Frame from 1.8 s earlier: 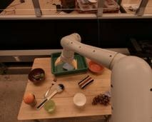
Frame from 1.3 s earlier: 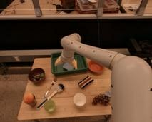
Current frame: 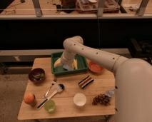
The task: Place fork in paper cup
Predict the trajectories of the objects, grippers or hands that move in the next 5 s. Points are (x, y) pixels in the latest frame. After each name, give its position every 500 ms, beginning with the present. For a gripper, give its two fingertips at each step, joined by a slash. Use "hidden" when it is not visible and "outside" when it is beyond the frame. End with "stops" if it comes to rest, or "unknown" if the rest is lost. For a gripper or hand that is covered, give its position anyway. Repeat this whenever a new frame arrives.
robot's right gripper: (71, 69)/(55, 67) (66, 76)/(52, 72) (62, 78)/(49, 76) (60, 78)/(46, 75) (59, 78)/(46, 75) (58, 78)/(47, 76) (58, 78)/(48, 76) (58, 79)/(48, 77) (58, 80)/(48, 78) (55, 80)/(51, 79) (54, 80)/(54, 80)

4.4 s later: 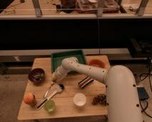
metal fork: (50, 88) (49, 86) (50, 86) (57, 80) (69, 76) (81, 76) (88, 77) (88, 79) (88, 80) (86, 82) (84, 84)
robot's right gripper: (56, 80)/(50, 79) (54, 80)/(54, 80) (56, 77)/(55, 77) (63, 70)/(62, 69) (76, 66)/(75, 66) (89, 66)/(88, 66) (93, 66)/(93, 66) (92, 67)/(92, 67) (92, 68)/(91, 68) (91, 70)/(90, 71) (88, 72)/(87, 73)

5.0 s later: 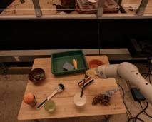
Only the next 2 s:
metal fork: (84, 84) (83, 87) (81, 90) (81, 91) (80, 87)
white paper cup: (80, 100) (80, 100) (80, 100) (80, 100) (77, 96)
robot's right gripper: (88, 72)/(87, 73) (87, 76)/(86, 77) (85, 78)/(84, 79) (86, 77)/(80, 84) (86, 77)/(80, 84)

